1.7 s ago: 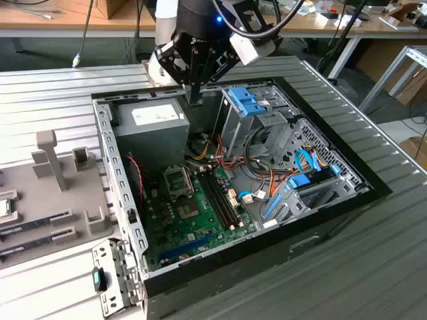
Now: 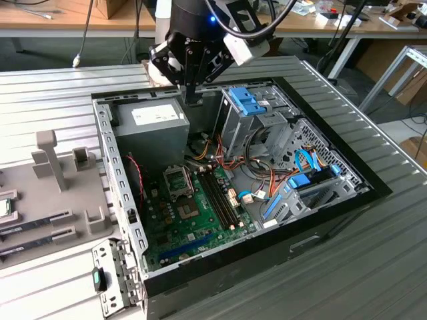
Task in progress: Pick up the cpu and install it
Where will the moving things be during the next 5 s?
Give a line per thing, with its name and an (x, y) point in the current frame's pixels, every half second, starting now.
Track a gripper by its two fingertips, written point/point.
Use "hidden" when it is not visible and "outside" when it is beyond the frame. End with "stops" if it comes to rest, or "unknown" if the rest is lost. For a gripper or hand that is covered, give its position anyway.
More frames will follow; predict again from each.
gripper: (188, 101)/(187, 101) (186, 101)/(186, 101) (185, 101)/(184, 101) (182, 102)/(182, 102) (180, 102)/(179, 102) (178, 102)/(177, 102) (176, 102)/(175, 102) (174, 103)/(174, 103) (173, 103)/(172, 103) (171, 103)/(171, 103) (169, 103)/(169, 103)

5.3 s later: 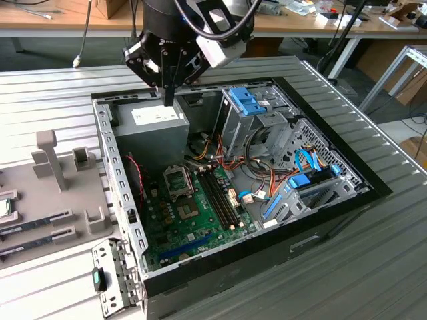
gripper: (168, 103)/(168, 103) (165, 104)/(165, 104) (163, 104)/(162, 104) (159, 104)/(159, 104) (157, 105)/(157, 105) (154, 105)/(154, 105) (151, 105)/(151, 106) (149, 106)/(148, 106) (146, 106)/(145, 106) (142, 107)/(142, 107) (140, 107)/(139, 107)

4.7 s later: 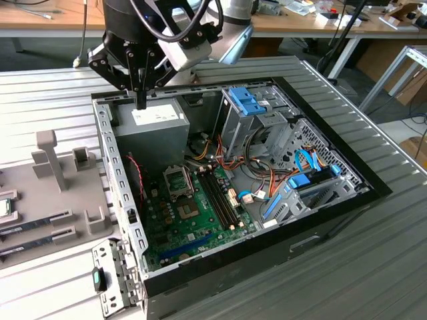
gripper: (141, 107)/(141, 107) (138, 107)/(138, 107) (135, 107)/(135, 108) (133, 108)/(133, 108) (131, 108)/(130, 108) (128, 108)/(128, 108) (126, 109)/(125, 109) (122, 109)/(122, 109) (119, 110)/(118, 110) (117, 110)/(116, 110) (113, 110)/(113, 110)

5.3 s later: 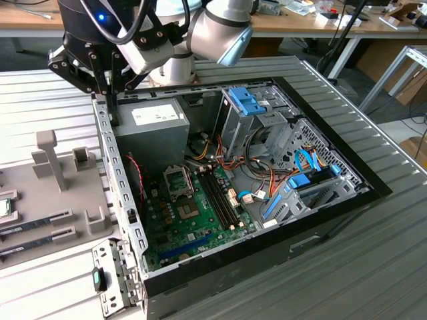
gripper: (112, 110)/(112, 110) (110, 111)/(110, 111) (108, 111)/(108, 111) (107, 111)/(107, 111) (106, 111)/(106, 111) (105, 111)/(105, 111) (105, 112)/(104, 112) (104, 112)/(103, 112) stops

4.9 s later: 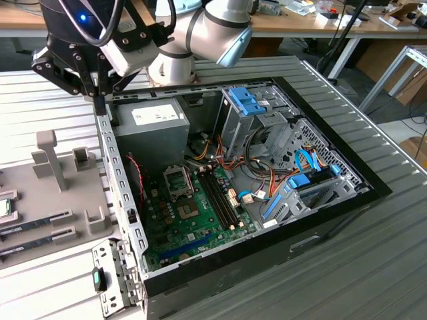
gripper: (101, 112)/(101, 112) (100, 112)/(100, 112) (99, 112)/(99, 113) (98, 113)/(98, 113) (98, 113)/(97, 113) (97, 113)/(96, 113) (96, 113)/(95, 113) (95, 113)/(95, 113) stops

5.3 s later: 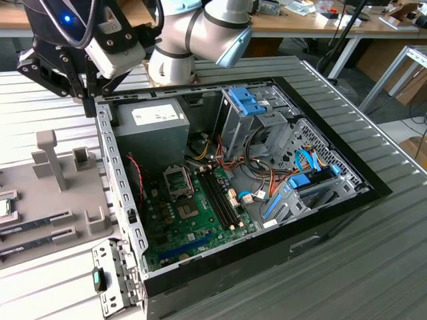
gripper: (91, 114)/(91, 114) (90, 114)/(90, 114) (89, 114)/(89, 114) (85, 115)/(85, 115) (81, 116)/(81, 116) (80, 116)/(79, 116) (79, 116)/(78, 116) (78, 116)/(77, 116) stops

